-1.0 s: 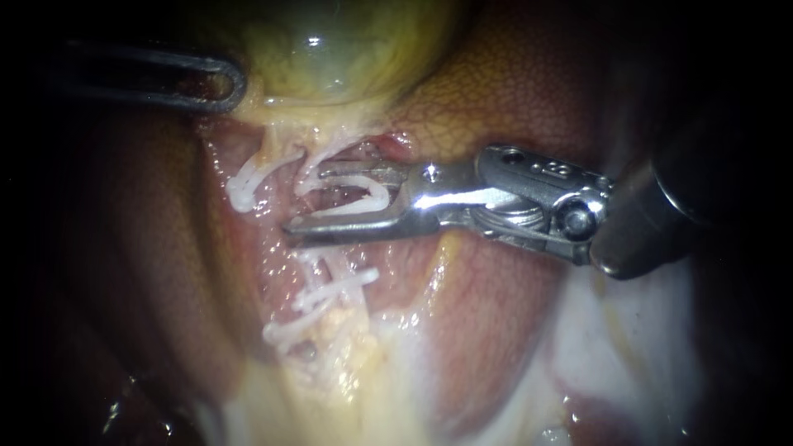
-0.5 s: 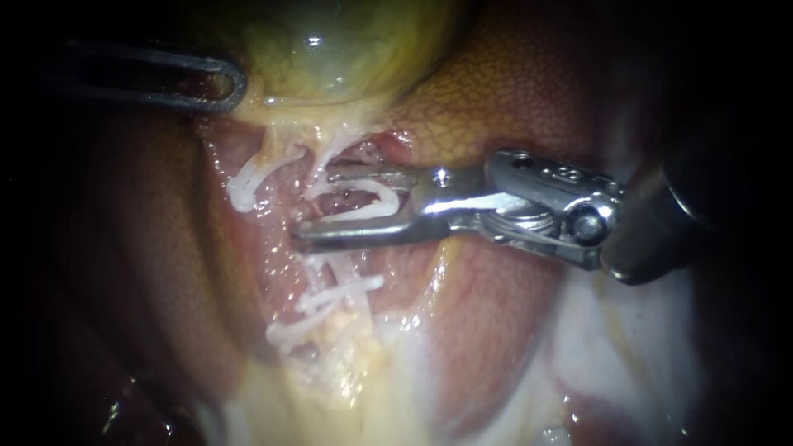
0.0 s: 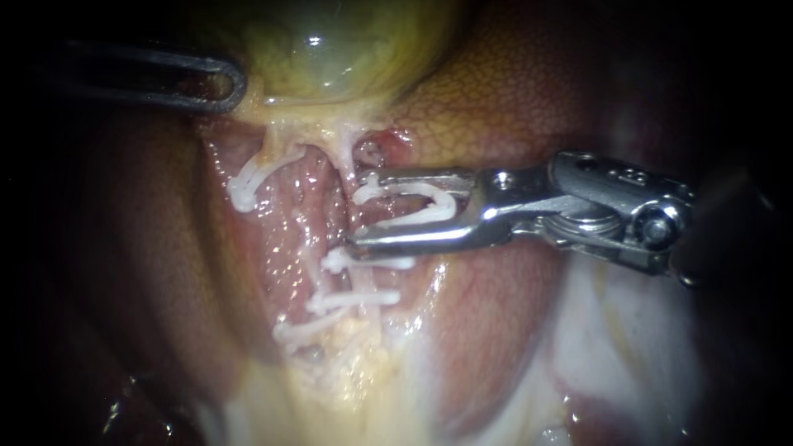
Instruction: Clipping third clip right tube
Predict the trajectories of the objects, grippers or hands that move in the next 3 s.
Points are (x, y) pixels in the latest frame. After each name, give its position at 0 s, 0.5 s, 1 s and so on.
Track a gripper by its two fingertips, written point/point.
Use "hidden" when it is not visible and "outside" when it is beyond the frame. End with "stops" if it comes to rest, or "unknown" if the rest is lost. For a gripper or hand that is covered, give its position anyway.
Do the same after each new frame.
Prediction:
white open surgical clip: (408, 203) (425, 197) (400, 191) (372, 190) (346, 196) (344, 176) (351, 164)
white closed surgical clip: (367, 260) (370, 260) (370, 260) (370, 260) (368, 255) (375, 237) (382, 228)
white closed surgical clip: (353, 300) (356, 300) (356, 300) (356, 300) (354, 294) (358, 274) (362, 268)
pale pink tissue tube: (354, 229) (357, 228) (357, 228) (355, 228) (356, 225) (365, 216) (372, 211)
right gripper: (361, 180)/(343, 245) (382, 170)/(367, 230) (364, 166)/(347, 221) (327, 166)/(320, 223) (292, 171)/(296, 230) (289, 147)/(294, 208) (294, 141)/(296, 190)

